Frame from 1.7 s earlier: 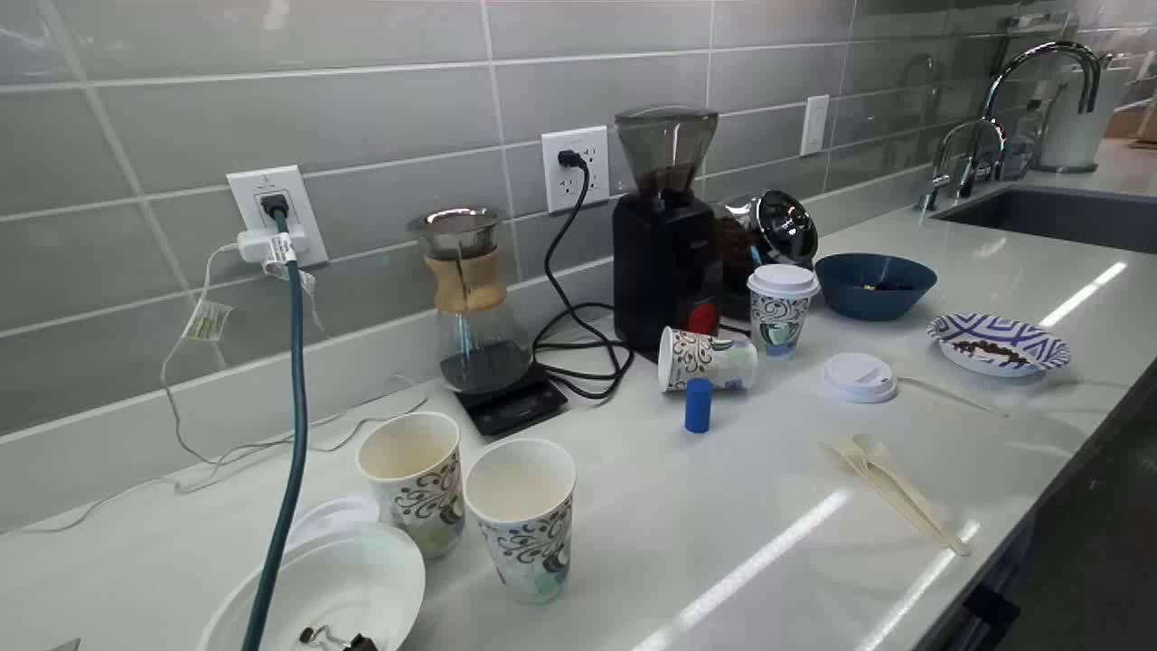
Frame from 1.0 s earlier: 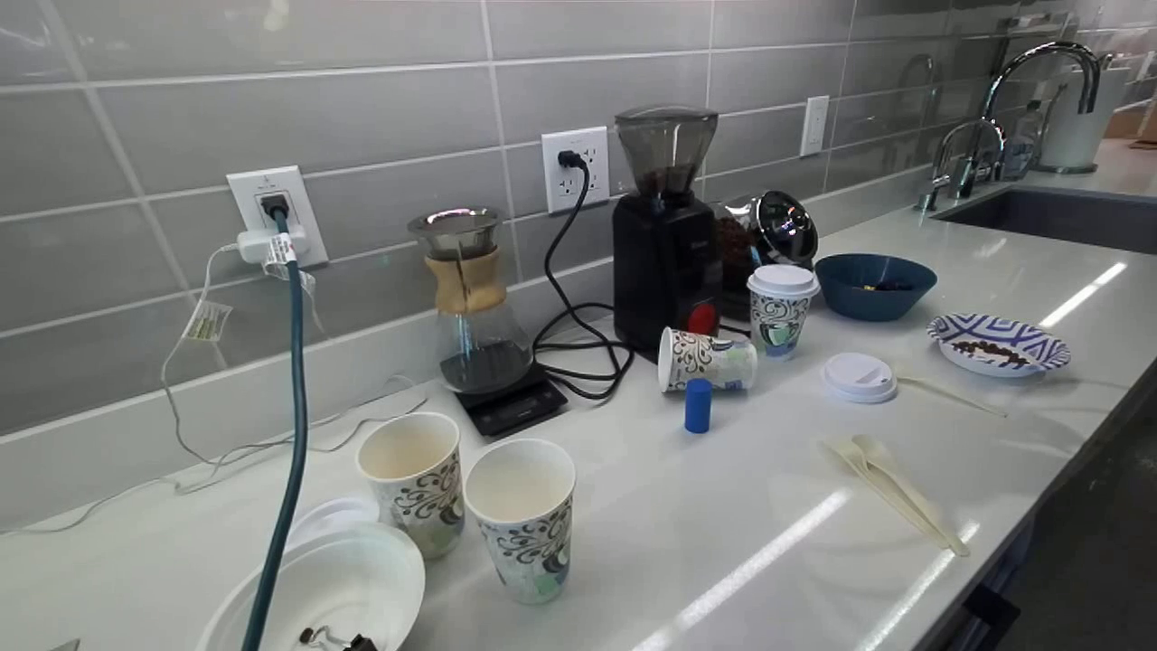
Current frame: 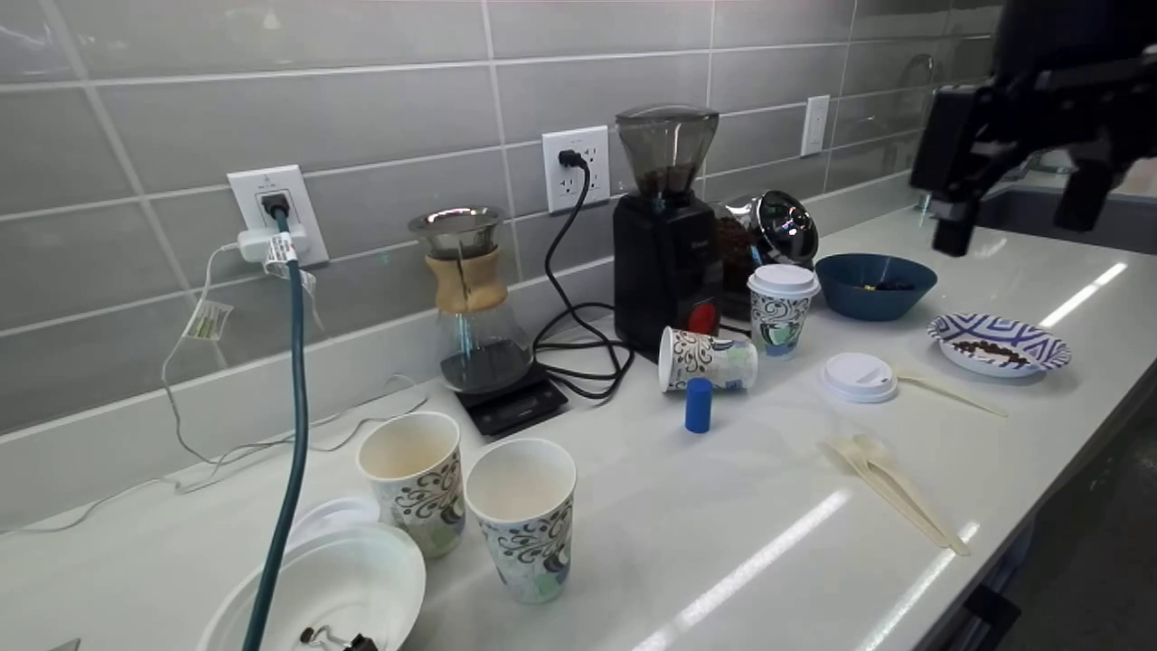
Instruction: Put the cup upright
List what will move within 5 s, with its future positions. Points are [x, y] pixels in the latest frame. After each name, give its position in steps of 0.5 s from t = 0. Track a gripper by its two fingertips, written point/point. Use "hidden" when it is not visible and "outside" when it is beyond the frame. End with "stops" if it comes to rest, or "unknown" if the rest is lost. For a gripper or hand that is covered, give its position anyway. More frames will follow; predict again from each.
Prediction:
gripper: [1069, 227]/[955, 250] [910, 240]/[809, 276] [853, 229]/[761, 263] [830, 234]/[741, 268] [831, 232]/[742, 267] [808, 247]/[719, 281] [772, 255]/[697, 289] [721, 286]/[657, 315] [709, 294]/[651, 322] [722, 295]/[667, 329] [740, 295]/[697, 329]

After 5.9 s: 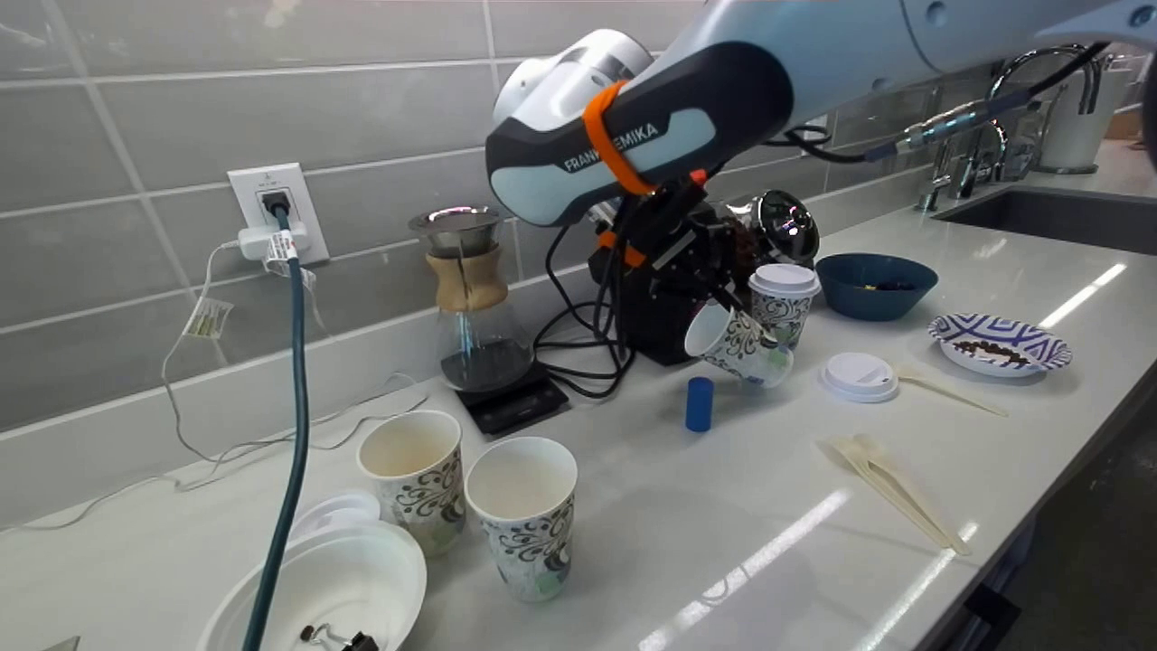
patterned paper cup without lid: [738, 344] [746, 334] [760, 339] [786, 346] [844, 354] [847, 353] [835, 352] [827, 350] [818, 357] [818, 368] [820, 371]
gripper: [739, 306]/[737, 307] [759, 290]/[758, 291] [783, 306]/[781, 306] [819, 314]/[817, 314] [901, 323]/[899, 323] [902, 325]/[899, 325] [883, 319]/[880, 319] [875, 321]/[872, 321] [861, 332]/[859, 332] [862, 340]/[846, 338] [894, 326]/[833, 320]

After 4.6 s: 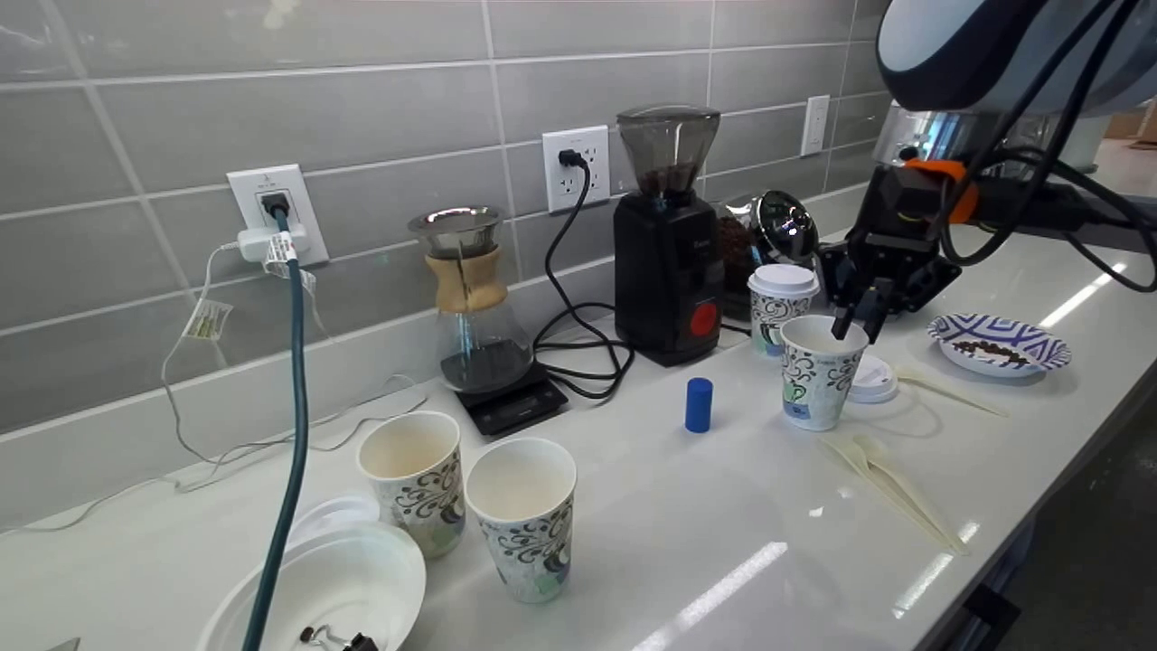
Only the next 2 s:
gripper: [866, 340]/[841, 337] [911, 316]/[842, 310] [1036, 256]/[958, 257] [1044, 278]/[972, 286] [1029, 276]/[965, 290]

